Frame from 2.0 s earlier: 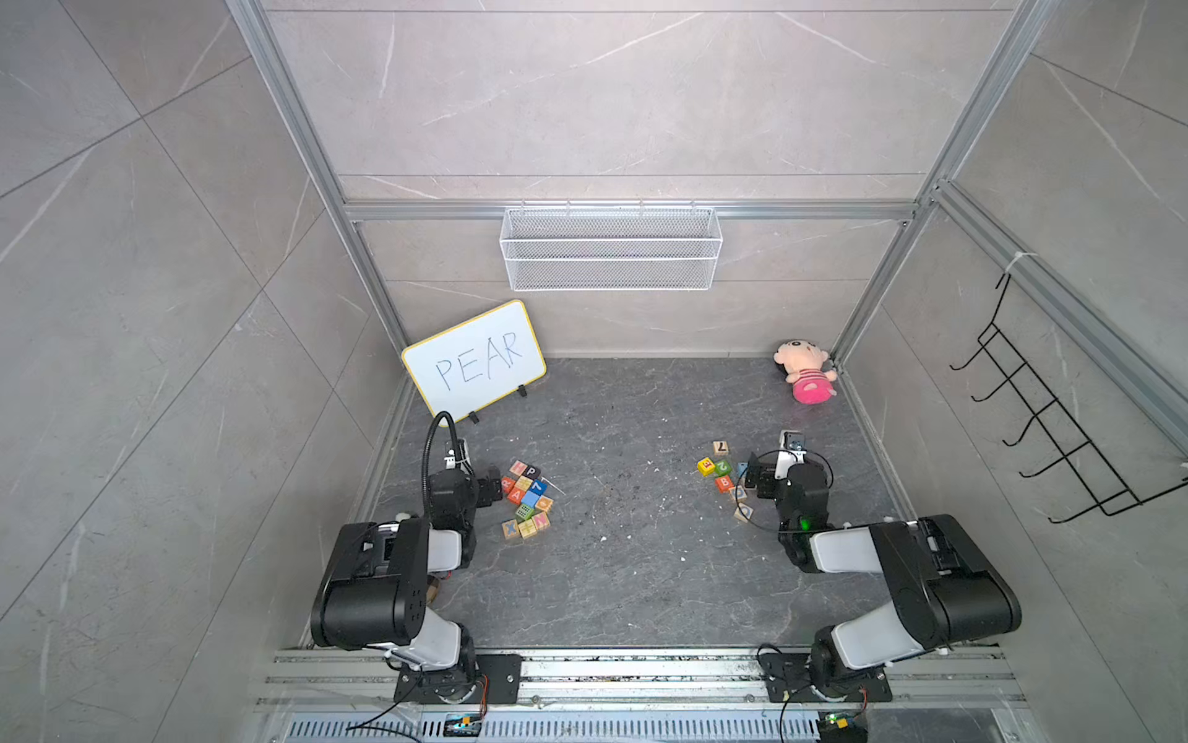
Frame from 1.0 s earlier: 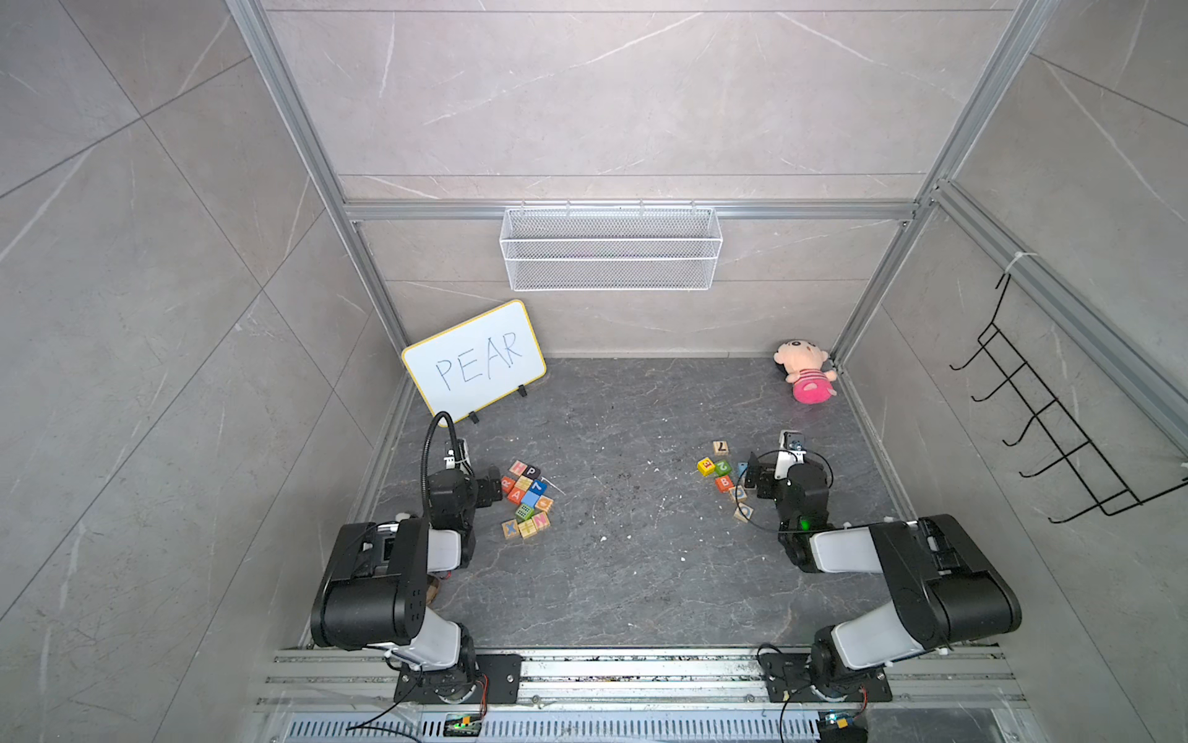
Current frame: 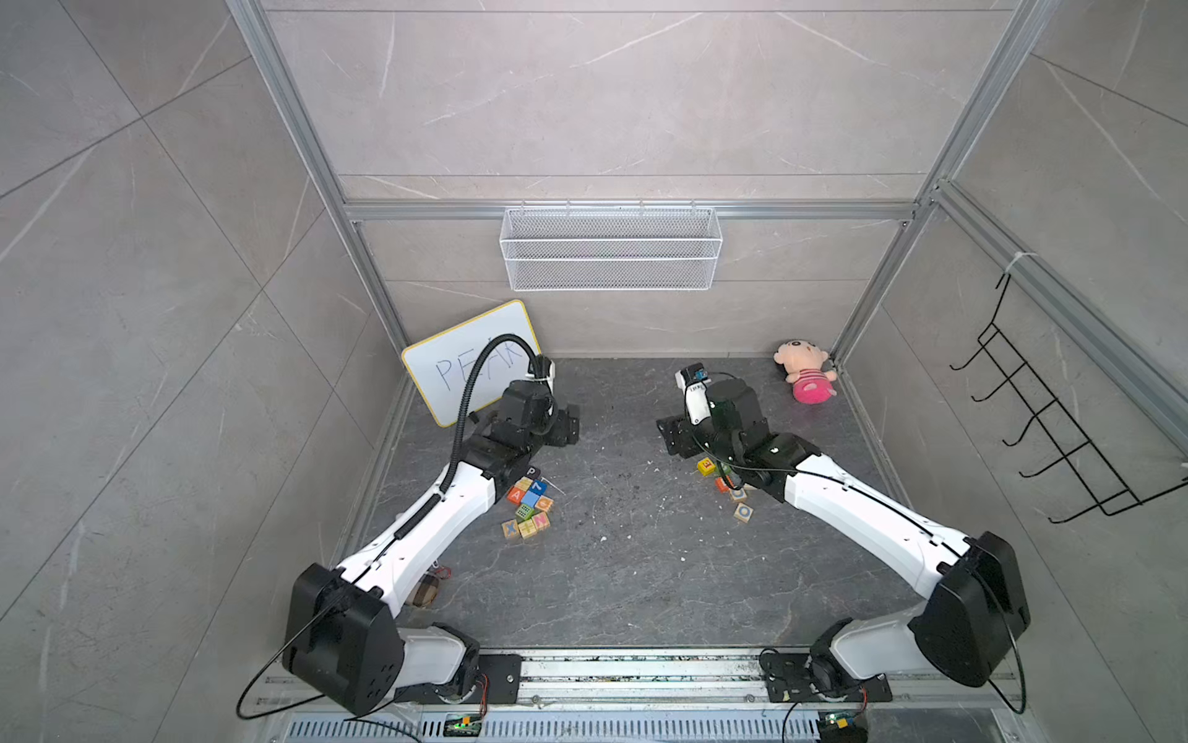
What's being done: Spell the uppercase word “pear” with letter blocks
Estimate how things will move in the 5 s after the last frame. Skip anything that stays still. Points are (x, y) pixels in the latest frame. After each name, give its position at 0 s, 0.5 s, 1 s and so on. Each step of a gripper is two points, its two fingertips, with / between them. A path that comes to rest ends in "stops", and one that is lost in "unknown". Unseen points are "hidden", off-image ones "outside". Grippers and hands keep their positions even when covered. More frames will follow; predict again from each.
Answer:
robot's left gripper: (533, 405)/(574, 409) (509, 454)/(537, 451) (511, 466)/(537, 463) (531, 455)/(553, 454) (526, 464)/(547, 463) (529, 467)/(549, 466) (525, 470)/(546, 469) (523, 471)/(543, 470) (532, 477)/(552, 476) (535, 477)/(549, 476) (539, 469)/(552, 467)
robot's right gripper: (658, 423)/(692, 410) (680, 443)/(715, 430) (684, 441)/(720, 426) stops

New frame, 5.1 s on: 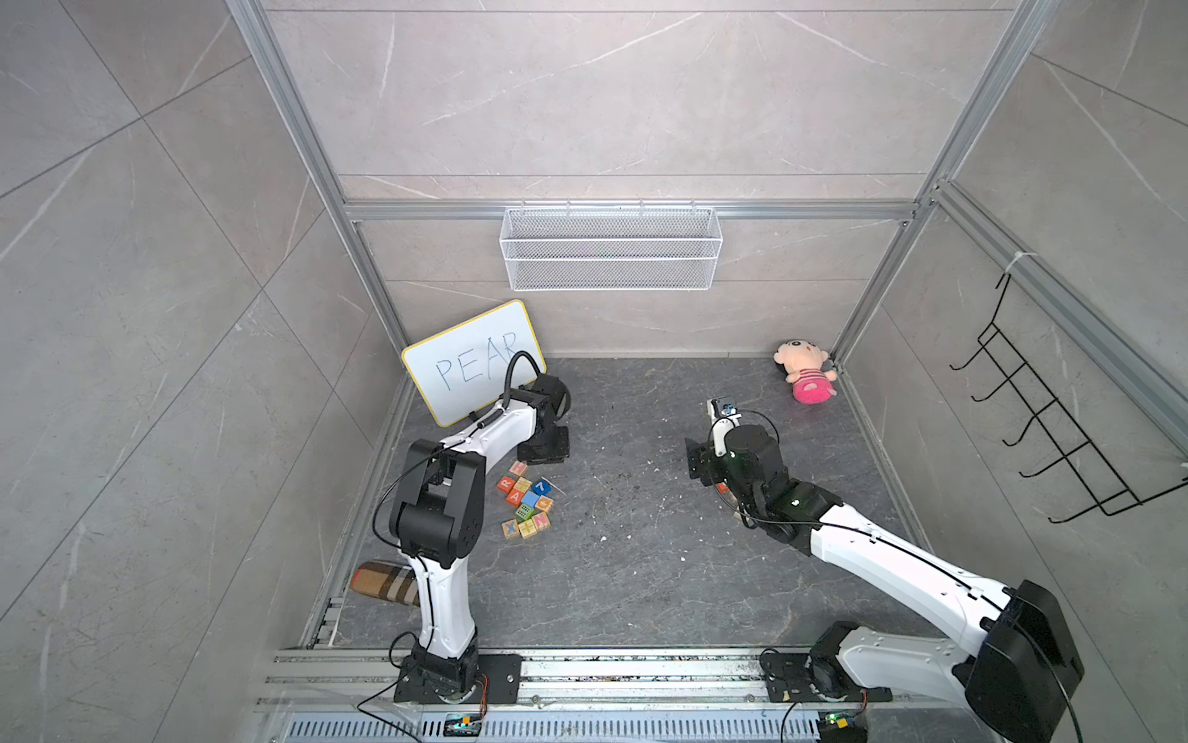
robot's left gripper: (545, 461)/(558, 460) (592, 425)/(605, 425) (604, 429)/(617, 428) (606, 430)/(619, 428) (602, 440)/(615, 439) (602, 443)/(614, 442) (600, 444)/(616, 443) (598, 443)/(619, 442) (594, 423)/(618, 421) (587, 427)/(624, 433) (603, 429)/(641, 445)
robot's right gripper: (687, 440)/(727, 431) (688, 442)/(728, 432) (696, 445)/(737, 436) (697, 444)/(739, 436) (699, 443)/(741, 436) (700, 445)/(742, 437) (702, 448)/(744, 440) (702, 447)/(744, 440) (703, 446)/(753, 439) (703, 420)/(735, 418) (702, 442)/(727, 440)

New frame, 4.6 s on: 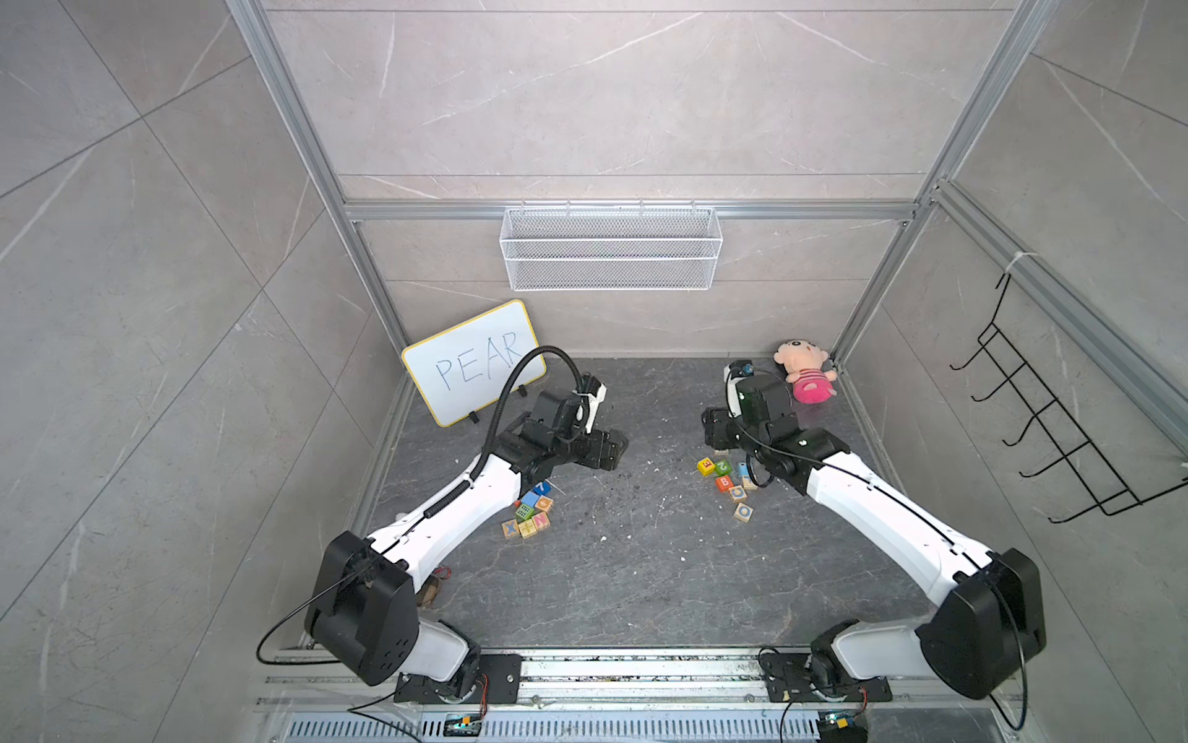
robot's left gripper: (590, 434)/(627, 444) (605, 430)/(642, 444) (613, 440)/(650, 458) (633, 448)/(667, 469) stops
robot's right gripper: (703, 417)/(732, 416) (699, 446)/(724, 444) (697, 459)/(722, 455) (695, 468)/(719, 463) (693, 465)/(716, 461) (688, 469)/(708, 464) (687, 466)/(710, 463) (688, 447)/(714, 444) (685, 472)/(711, 469) stops

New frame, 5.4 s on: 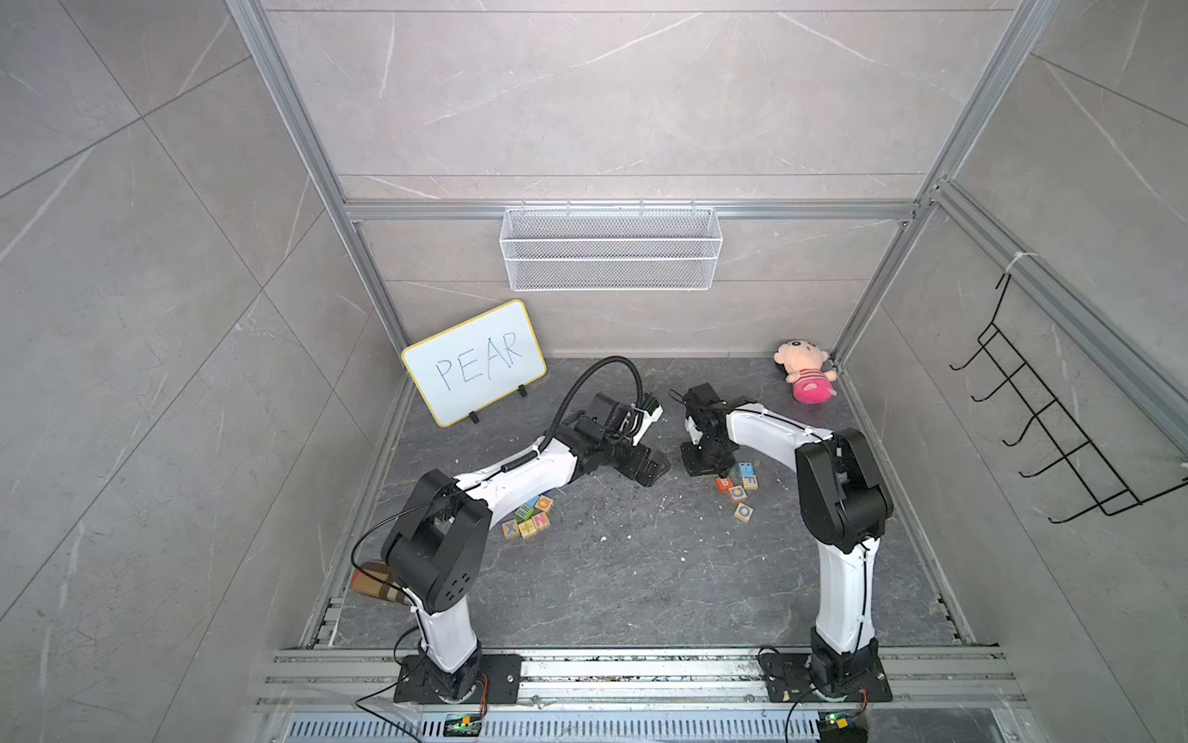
robot's left gripper: (635, 446)/(669, 468) (625, 435)/(659, 459) (573, 423)/(609, 441) stops
robot's right gripper: (692, 474)/(704, 472) (658, 448)/(670, 446) (630, 428)/(642, 428) (621, 439)/(633, 439) (627, 439)/(640, 439) (619, 438)/(646, 438) (627, 443)/(651, 429) (631, 438)/(642, 420) (632, 443)/(640, 421) (634, 450)/(640, 430) (635, 446)/(638, 434)

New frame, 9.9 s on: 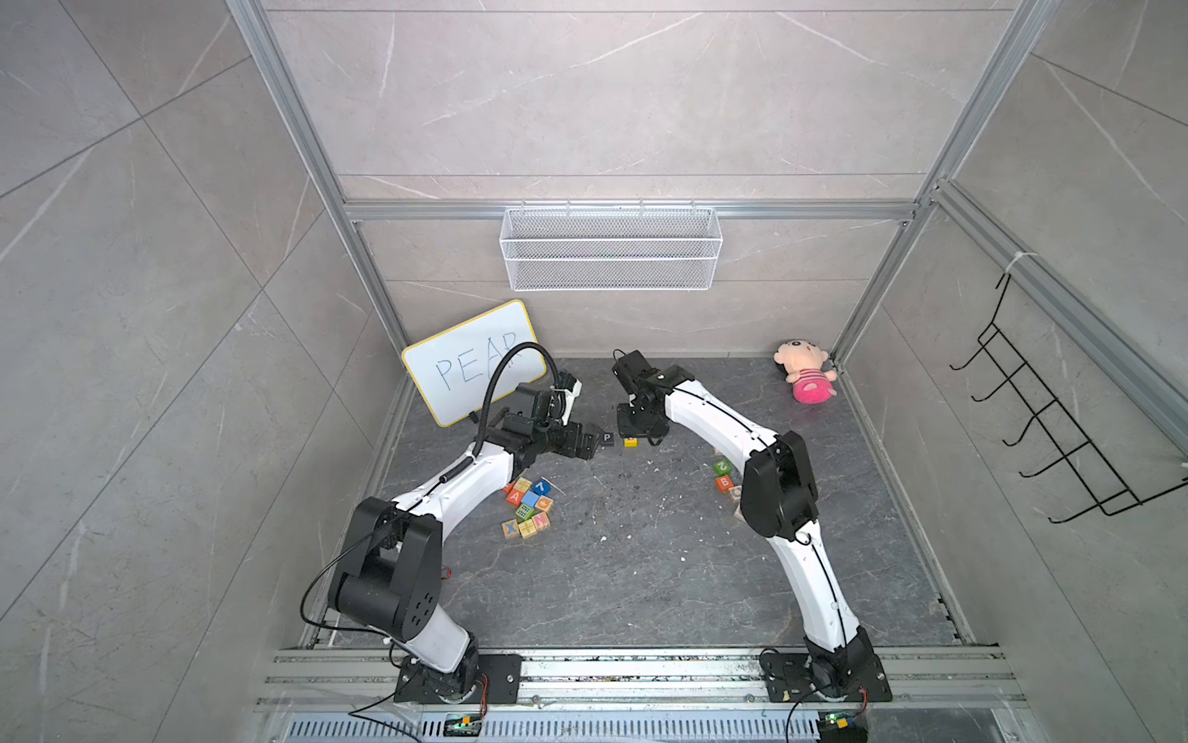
robot's left gripper: (566, 425)/(604, 436) (592, 420)/(629, 439) (609, 437)/(644, 462) (637, 456)/(671, 486) (575, 442)/(617, 459) (472, 487)/(515, 472) (478, 491)/(511, 484) (497, 497)/(527, 494) (498, 500)/(526, 497) (498, 501)/(522, 497) (508, 499)/(532, 497)
robot's right gripper: (625, 432)/(644, 432) (645, 436)/(666, 435) (695, 448)/(718, 449) (723, 461)/(745, 466) (674, 477)/(694, 473) (632, 488)/(650, 479) (584, 504)/(601, 491) (580, 504)/(597, 491) (581, 503)/(598, 490) (588, 503)/(605, 489) (590, 502)/(608, 489)

